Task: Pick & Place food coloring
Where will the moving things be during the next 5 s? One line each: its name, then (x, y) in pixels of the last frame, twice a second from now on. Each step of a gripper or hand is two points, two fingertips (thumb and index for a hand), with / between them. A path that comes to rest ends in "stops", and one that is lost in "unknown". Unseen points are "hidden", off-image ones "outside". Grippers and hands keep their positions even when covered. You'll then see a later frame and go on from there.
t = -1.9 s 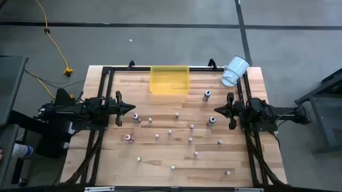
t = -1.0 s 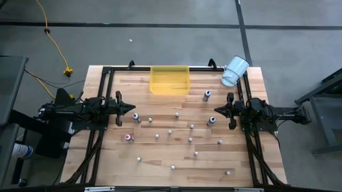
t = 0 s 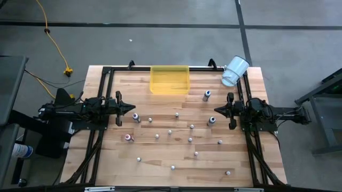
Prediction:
robot's left gripper: (136, 107)/(136, 107) (135, 105)/(135, 105) (135, 105)/(135, 105) (135, 105)/(135, 105) (136, 108)/(136, 108) (131, 101)/(131, 101) (132, 105)/(133, 109) (132, 108)/(132, 116) (135, 110)/(137, 118) stops

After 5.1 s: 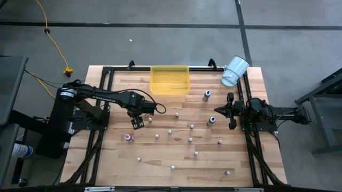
robot's left gripper: (135, 112)/(137, 120) (135, 113)/(136, 119) (134, 115)/(135, 118) (139, 112)/(140, 116) (142, 102)/(143, 105) (152, 82)/(153, 86) (153, 75)/(154, 78) (154, 72)/(156, 75) (153, 70)/(155, 72) stops

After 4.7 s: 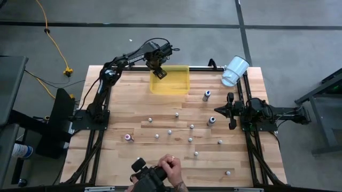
hand on the right: (162, 163)/(159, 165) (162, 169)/(158, 171) (162, 173)/(158, 175) outside outside outside outside outside outside outside outside
hand on the left: (130, 188)/(134, 178) (130, 190)/(131, 183) (130, 191)/(128, 187) outside outside outside outside outside outside outside outside
robot's left gripper: (152, 70)/(155, 73) (151, 67)/(153, 71) (152, 67)/(155, 71) (150, 86)/(153, 89) (130, 106)/(132, 110) (118, 119)/(121, 123) (123, 131)/(126, 135) (126, 136)/(130, 139) (124, 133)/(129, 136) (126, 135)/(130, 138) (125, 136)/(129, 139)

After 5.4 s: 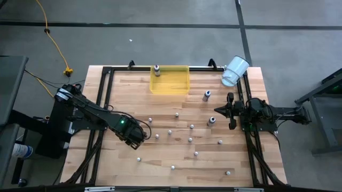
hand on the right: outside outside outside outside outside outside (166, 188)/(159, 186) (168, 177)/(161, 178) (168, 171)/(160, 172) stops
robot's left gripper: (126, 137)/(129, 140) (128, 137)/(130, 140) (130, 134)/(132, 136) (137, 116)/(139, 118) (152, 97)/(154, 100) (160, 84)/(162, 86) (152, 76)/(155, 78) (154, 76)/(157, 78) (153, 72)/(155, 74) (153, 75)/(155, 76) (152, 73)/(157, 77)

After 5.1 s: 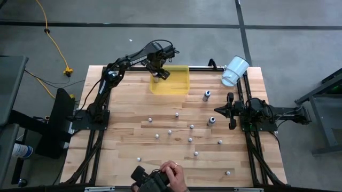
hand on the right: (167, 169)/(160, 170) (167, 173)/(161, 175) (166, 182)/(160, 182) outside outside outside outside outside outside outside outside
robot's left gripper: (152, 73)/(157, 77) (152, 68)/(158, 73) (155, 67)/(161, 72) (157, 88)/(160, 95) (152, 102)/(155, 109) (153, 111)/(156, 117) (150, 114)/(153, 120) (149, 117)/(152, 123) (149, 117)/(152, 123) (149, 117)/(151, 121) (150, 118)/(151, 120)

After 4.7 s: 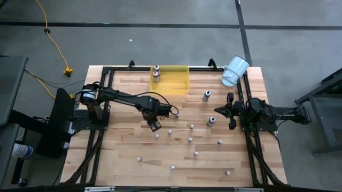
robot's left gripper: (150, 118)/(151, 121) (150, 119)/(151, 120) (152, 118)/(152, 119) (157, 106)/(157, 107) (156, 91)/(157, 92) (156, 85)/(157, 85) (157, 83)/(158, 84) (157, 86)/(158, 87) (155, 84)/(156, 85) stops

